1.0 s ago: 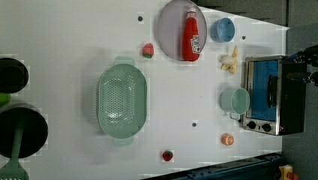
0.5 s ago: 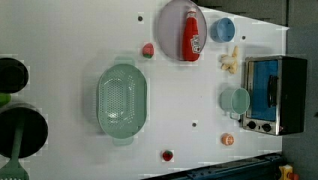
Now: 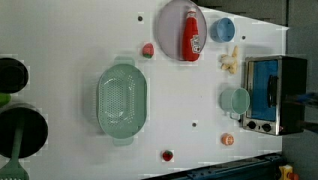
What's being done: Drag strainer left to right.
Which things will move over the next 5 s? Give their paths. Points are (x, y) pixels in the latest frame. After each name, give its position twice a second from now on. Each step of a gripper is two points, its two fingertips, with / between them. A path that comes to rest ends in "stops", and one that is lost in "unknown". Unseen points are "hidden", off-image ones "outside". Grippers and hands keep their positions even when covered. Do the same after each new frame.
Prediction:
green oval strainer: (122, 101) (122, 101) (122, 101) (125, 101) (133, 100) (140, 98) (153, 93) (164, 92) (181, 95) (199, 96) (216, 97)
black robot gripper: (285, 100)/(297, 124) (175, 105)/(192, 127) (141, 98)/(150, 123) (133, 91)/(138, 116) (135, 89)/(138, 113) (141, 85)/(143, 107) (154, 80)/(155, 102) (166, 81)/(166, 103) (181, 84)/(181, 105) (198, 85)/(198, 105) (215, 87)/(215, 106)

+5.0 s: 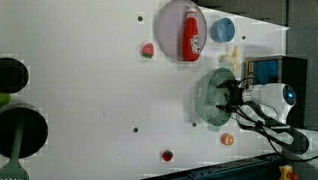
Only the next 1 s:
black robot gripper: (217, 87)/(216, 106) (236, 85)/(239, 105) (256, 83)/(263, 104)

